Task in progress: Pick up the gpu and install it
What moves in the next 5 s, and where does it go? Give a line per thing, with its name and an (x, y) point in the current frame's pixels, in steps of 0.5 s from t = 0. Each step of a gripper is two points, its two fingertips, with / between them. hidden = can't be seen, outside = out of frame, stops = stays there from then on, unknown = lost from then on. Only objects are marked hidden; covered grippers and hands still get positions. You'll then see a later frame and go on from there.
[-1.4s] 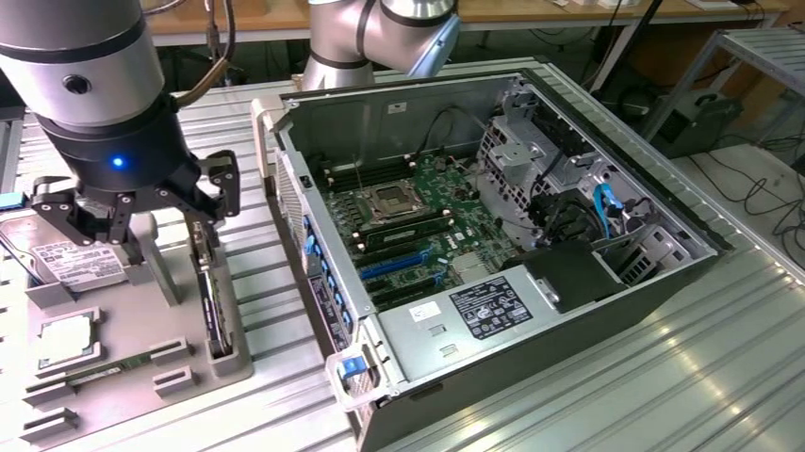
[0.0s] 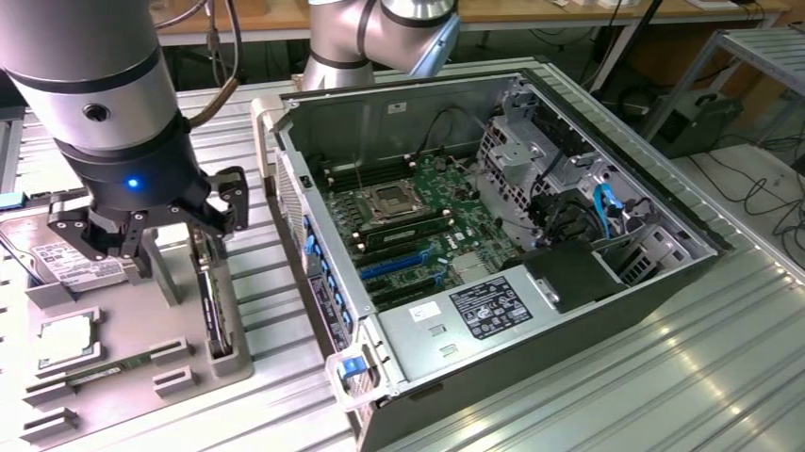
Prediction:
gripper: (221, 254)/(153, 270) (223, 261)/(156, 277) (225, 268)/(159, 284) (226, 271)/(161, 289) (227, 276)/(163, 294) (230, 280)/(167, 298) (232, 284)/(170, 302) (233, 290)/(173, 308) (234, 295)/(175, 312) stops

